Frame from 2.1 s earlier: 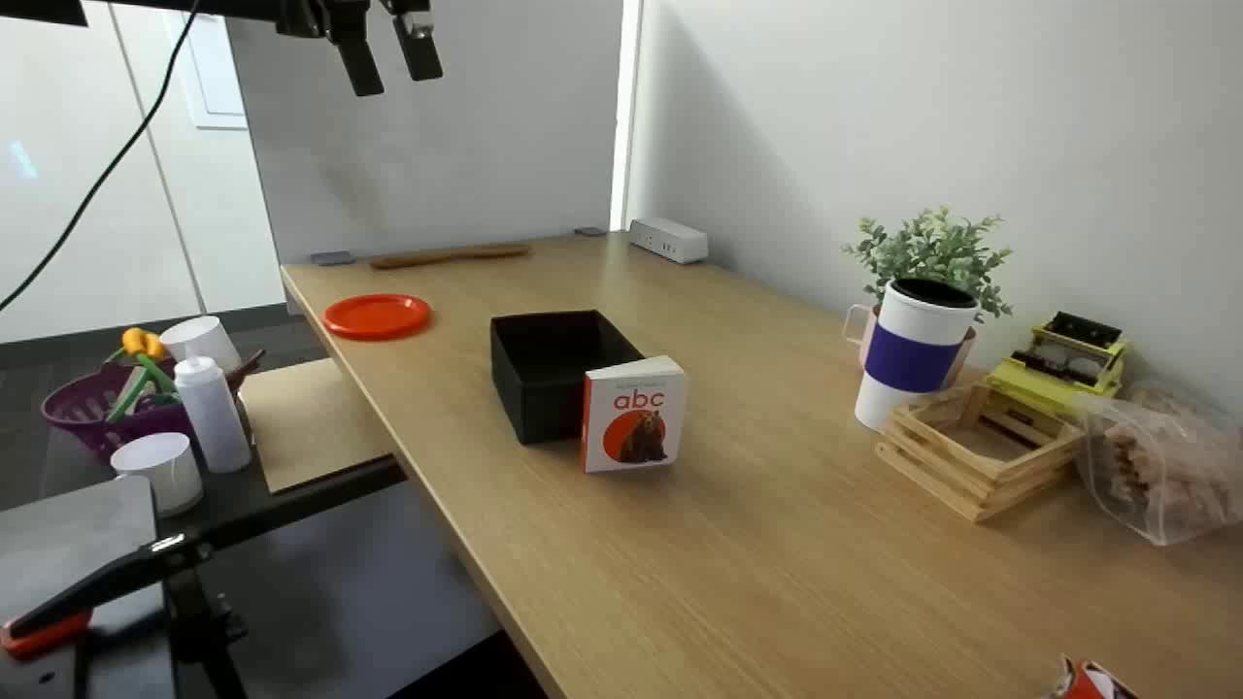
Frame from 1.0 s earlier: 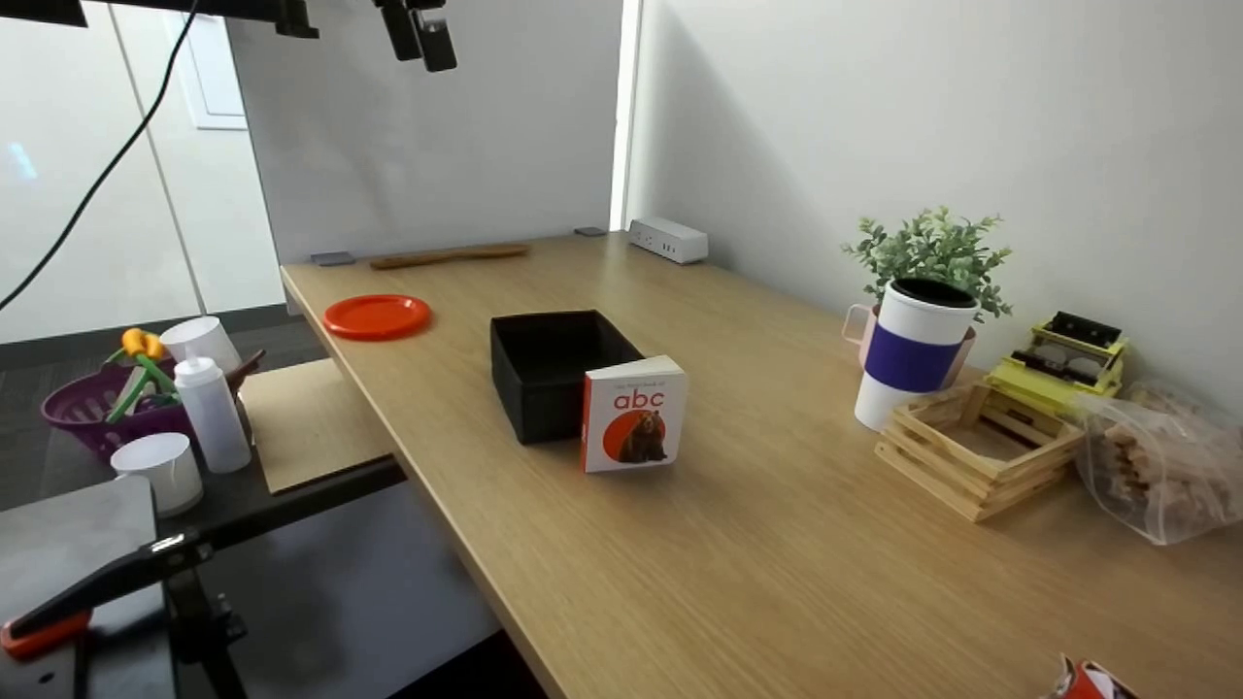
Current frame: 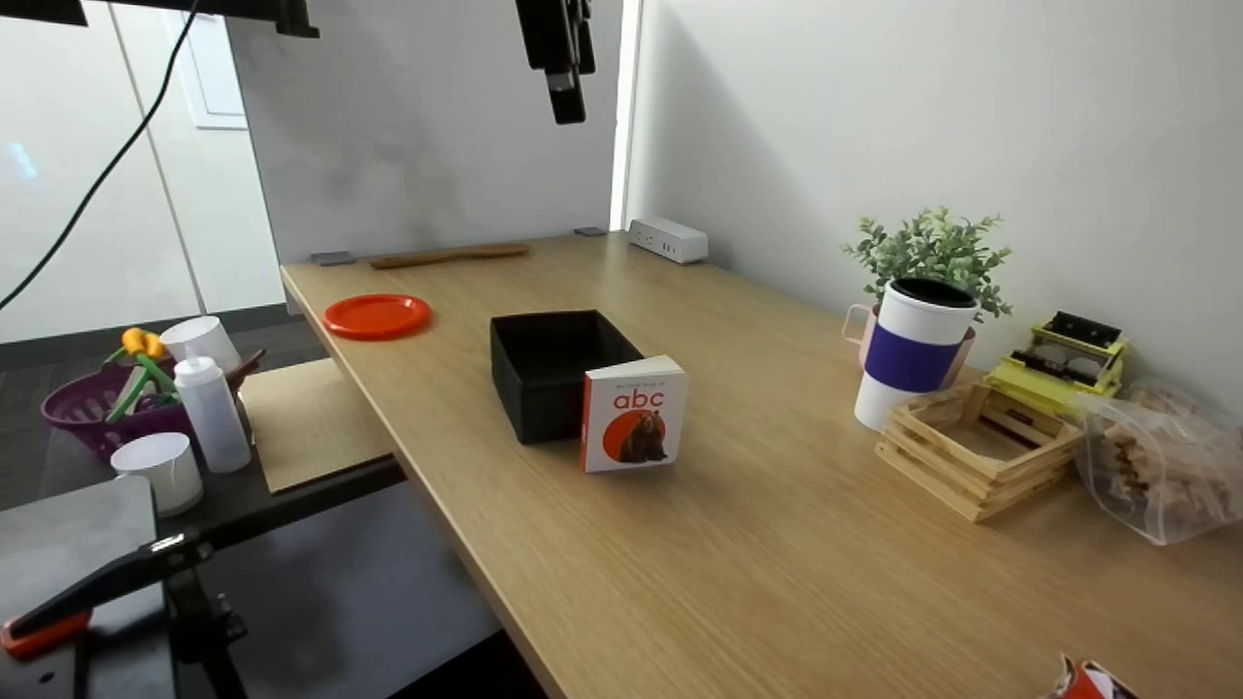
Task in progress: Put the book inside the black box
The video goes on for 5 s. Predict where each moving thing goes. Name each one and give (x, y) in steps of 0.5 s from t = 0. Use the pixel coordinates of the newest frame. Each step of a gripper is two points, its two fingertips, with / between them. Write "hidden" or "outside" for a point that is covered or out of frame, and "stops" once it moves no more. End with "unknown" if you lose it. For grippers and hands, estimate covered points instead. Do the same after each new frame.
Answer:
gripper: (576, 116)/(583, 72) (609, 170)/(615, 143) (654, 233)/(639, 218) (667, 264)/(645, 243) (660, 334)/(630, 301) (662, 340)/(632, 307) (642, 366)/(614, 333) (643, 382)/(615, 350) (652, 393)/(626, 360) (654, 410)/(632, 377) (643, 408)/(634, 394)

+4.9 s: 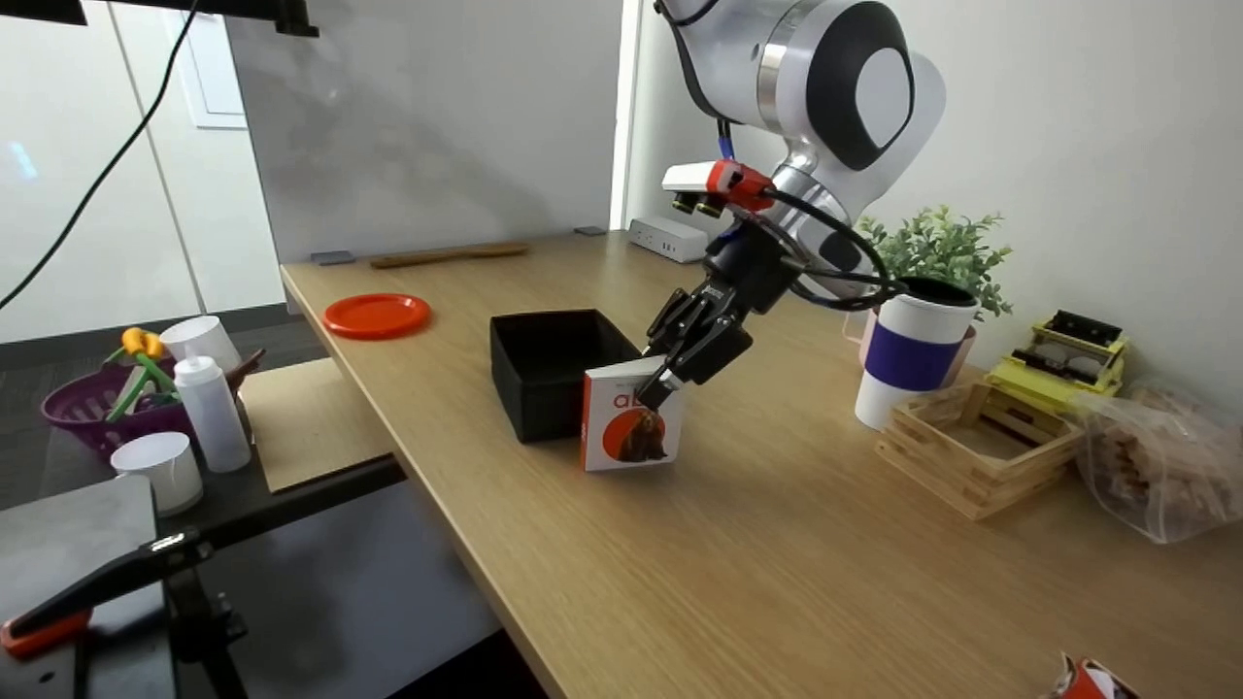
white and orange abc book: (633, 414) (628, 384) (623, 355) (607, 301) (584, 265) (569, 282) (570, 306) (576, 329) (583, 350) (587, 358) (590, 365)
gripper: (645, 409)/(632, 390) (643, 394)/(640, 389) (639, 350)/(637, 346) (616, 279)/(614, 277) (595, 240)/(592, 237) (580, 259)/(576, 253) (579, 307)/(575, 301) (585, 321)/(581, 315) (594, 337)/(590, 330) (598, 347)/(594, 340) (602, 355)/(598, 348)

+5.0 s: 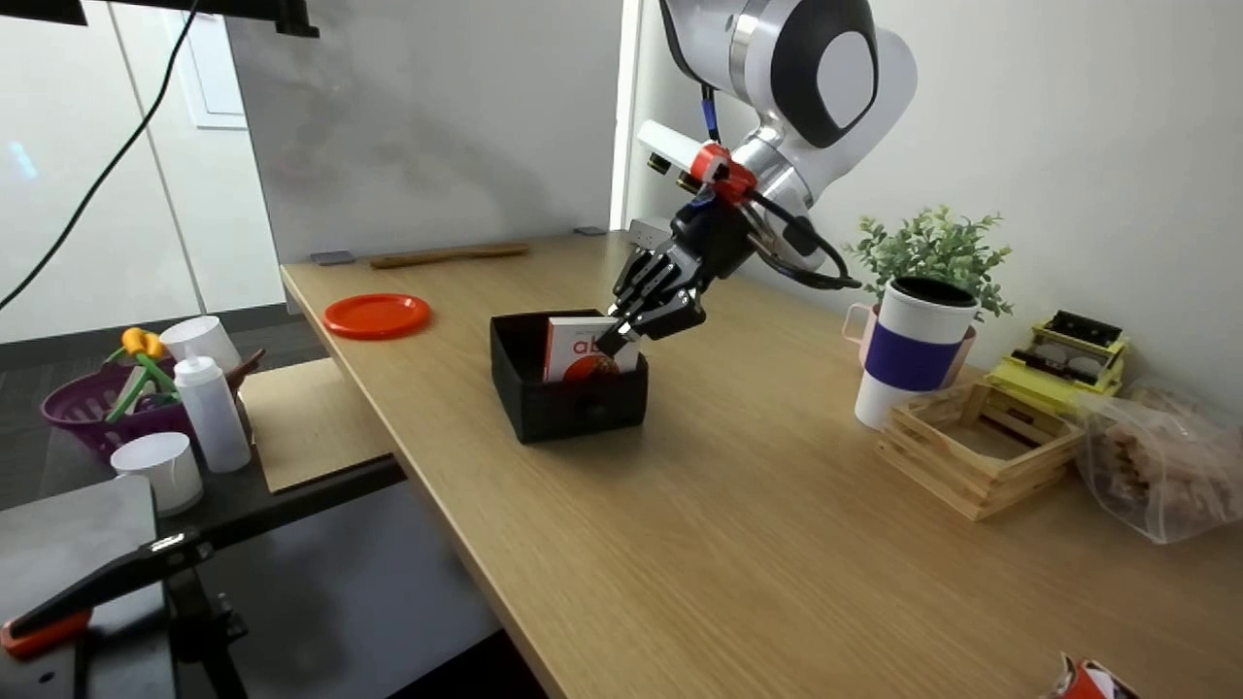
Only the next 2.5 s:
gripper: (602, 355)/(598, 348) (606, 361)/(602, 354) (616, 366)/(603, 343) (637, 365)/(609, 322) (647, 354)/(618, 312) (661, 316)/(632, 277)

